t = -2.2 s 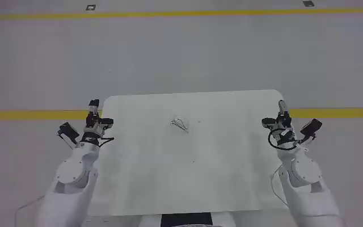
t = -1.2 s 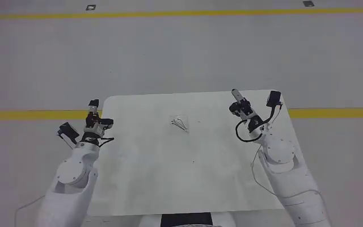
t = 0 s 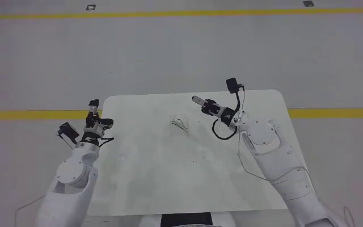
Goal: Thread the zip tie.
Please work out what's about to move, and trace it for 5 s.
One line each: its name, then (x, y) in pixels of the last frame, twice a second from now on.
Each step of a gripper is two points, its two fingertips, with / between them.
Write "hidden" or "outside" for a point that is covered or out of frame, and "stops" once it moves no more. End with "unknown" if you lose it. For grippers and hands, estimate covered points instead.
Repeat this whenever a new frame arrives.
robot's right gripper: (193, 98)/(204, 105) (168, 111)/(189, 109) (164, 114)/(186, 111) (156, 121)/(181, 115) (157, 117)/(182, 111) (161, 125)/(187, 115) (161, 126)/(188, 117) (164, 124)/(186, 116) (177, 124)/(179, 123) (173, 132)/(177, 130) (171, 134)/(176, 131)

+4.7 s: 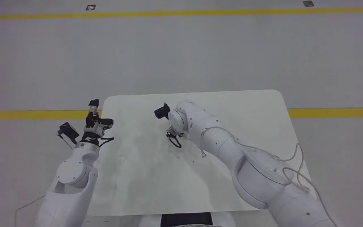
robot's right gripper: (171, 137)/(177, 134) (173, 130)/(177, 128) (178, 130)/(178, 130) (178, 131)/(179, 131) (176, 131)/(179, 130) (178, 132)/(178, 131) (177, 129)/(178, 129) (175, 131)/(181, 128) (178, 131)/(178, 131) (175, 131)/(181, 127) (178, 130)/(178, 130)

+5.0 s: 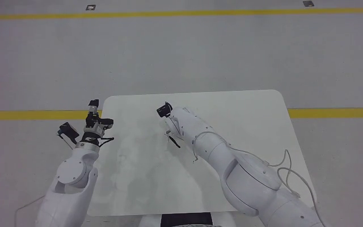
black zip tie: hidden hidden hidden hidden (176, 125) (175, 125) (175, 126) (175, 126) (175, 126) (175, 125) (175, 116)
robot's right gripper: (178, 130)/(178, 130) (179, 126)/(179, 125) (176, 126)/(176, 126) (178, 123)/(178, 123) (175, 126)/(175, 126) (174, 124)/(174, 124) (169, 127)/(178, 123) (173, 127)/(177, 125) (172, 129)/(176, 126) (173, 128)/(173, 128) (175, 118)/(175, 118)

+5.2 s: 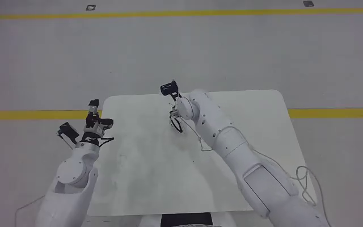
black zip tie: (175, 110) (166, 100) (157, 90) (144, 84) (145, 78) (148, 75) (150, 78) (150, 80) (151, 80) (149, 83) (148, 84)
robot's left gripper: (108, 121)/(95, 101) (108, 121)/(95, 101) (108, 121)/(95, 101) (108, 121)/(95, 101) (108, 121)/(95, 101) (108, 121)/(95, 101) (97, 102)/(117, 102) (97, 96)/(125, 104) (105, 86)/(137, 110) (105, 78)/(137, 104) (113, 85)/(136, 112)
robot's right gripper: (175, 112)/(175, 112) (174, 107)/(174, 107) (160, 94)/(160, 94) (139, 85)/(139, 85) (143, 79)/(144, 80) (145, 76)/(146, 76) (149, 80)/(149, 81) (149, 81)/(149, 82) (149, 80)/(150, 81) (148, 84)/(149, 84) (145, 85)/(146, 85)

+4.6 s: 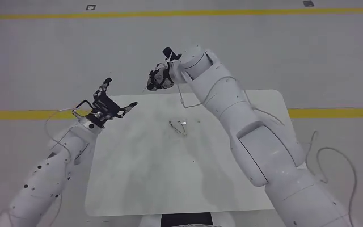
black zip tie: (149, 83) (148, 85) (147, 86) (145, 86) (144, 86) (143, 88) (142, 90) (141, 89) (139, 88) (134, 89) (130, 89)
robot's left gripper: (106, 77)/(136, 104) (112, 83)/(135, 110) (115, 82)/(138, 108) (131, 92)/(133, 95) (129, 87)/(138, 98) (129, 87)/(137, 97) (133, 92)/(133, 92) (132, 93)/(132, 93) (130, 93)/(130, 93) (126, 95)/(127, 95) (124, 95)/(124, 95)
robot's right gripper: (147, 84)/(147, 84) (145, 85)/(146, 85) (145, 88)/(145, 88) (144, 87)/(144, 87) (142, 88)/(142, 88) (139, 90)/(140, 90) (139, 91)/(139, 91) (134, 76)/(153, 97) (141, 66)/(161, 92) (147, 63)/(163, 91) (153, 64)/(161, 94)

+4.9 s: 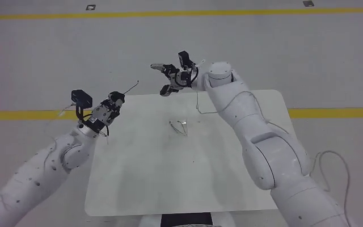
black zip tie: (130, 89) (131, 89) (131, 90) (132, 90) (133, 96) (133, 99) (133, 99) (134, 101) (135, 102) stops
robot's left gripper: (122, 94)/(122, 94) (128, 96)/(128, 96) (126, 97)/(126, 97) (122, 96)/(122, 96) (121, 101)/(121, 101) (122, 104)/(122, 104) (122, 105)/(122, 105) (124, 107)/(124, 107) stops
robot's right gripper: (152, 63)/(161, 92) (152, 68)/(155, 98) (157, 72)/(154, 101) (158, 75)/(152, 105) (164, 78)/(153, 107) (166, 79)/(151, 109) (160, 85)/(148, 111) (152, 92)/(147, 106) (149, 96)/(146, 103) (148, 98)/(145, 103) (147, 100)/(147, 101)

